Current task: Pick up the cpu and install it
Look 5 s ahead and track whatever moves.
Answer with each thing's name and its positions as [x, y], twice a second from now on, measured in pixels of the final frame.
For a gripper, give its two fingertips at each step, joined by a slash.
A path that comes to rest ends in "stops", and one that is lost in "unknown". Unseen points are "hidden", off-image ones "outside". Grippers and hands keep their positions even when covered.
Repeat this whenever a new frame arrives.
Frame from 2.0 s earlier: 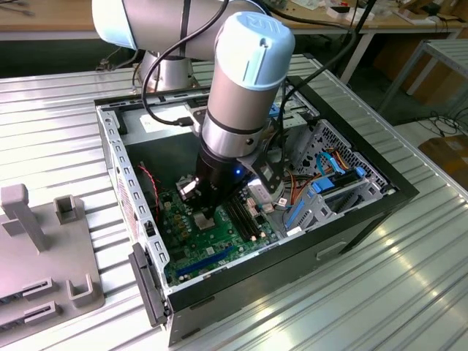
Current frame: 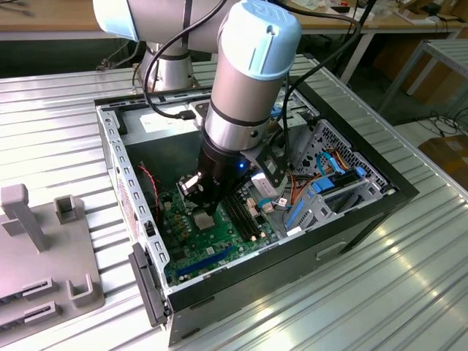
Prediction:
gripper: [209, 211]/[209, 211] [209, 211]/[209, 211] [210, 210]/[210, 210] [217, 208]/[217, 208] [217, 204]/[217, 204] [216, 197]/[216, 197] [217, 193]/[216, 193] [216, 188]/[216, 188] [215, 185]/[214, 185] stops

